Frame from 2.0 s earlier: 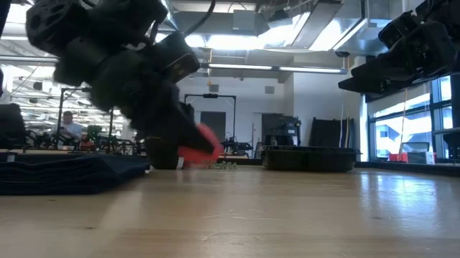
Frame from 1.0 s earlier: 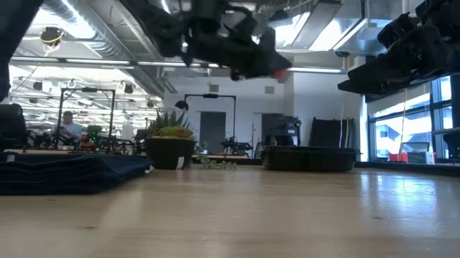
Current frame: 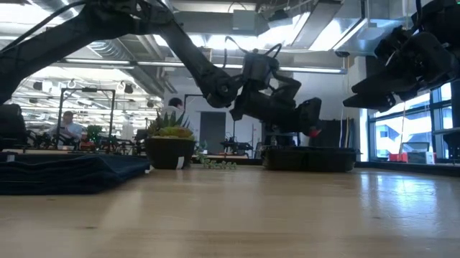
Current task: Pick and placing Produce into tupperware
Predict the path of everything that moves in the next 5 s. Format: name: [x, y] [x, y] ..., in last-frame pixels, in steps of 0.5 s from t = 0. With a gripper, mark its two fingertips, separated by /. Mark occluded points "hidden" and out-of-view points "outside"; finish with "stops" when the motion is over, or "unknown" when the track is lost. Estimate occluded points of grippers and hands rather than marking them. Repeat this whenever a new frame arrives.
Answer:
robot's left gripper: [309, 123]/[320, 121] [310, 122]/[321, 122] [309, 122]/[324, 122] [310, 80]/[324, 75] [252, 46]/[259, 38] [184, 45]/[185, 37] [156, 53]/[155, 43] [153, 71]/[152, 62] [145, 92]/[145, 84] [139, 88]/[138, 80] [128, 85]/[129, 77]
robot's right gripper: [351, 91]/[343, 103] [351, 91]/[343, 104] [351, 91]/[343, 104] [349, 88]/[341, 101] [338, 63]/[333, 76] [334, 72]/[335, 80] [347, 71]/[348, 81] [353, 68]/[354, 78] stops

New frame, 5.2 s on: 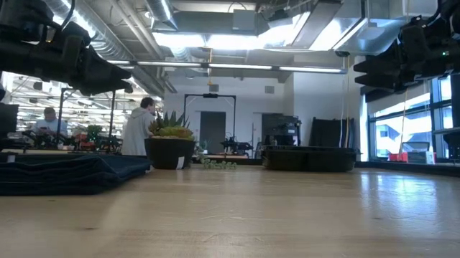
robot's right gripper: [353, 70]/[354, 81] [351, 64]/[352, 73] [355, 53]/[351, 63] [354, 58]/[349, 67] [352, 75]/[348, 83] stops

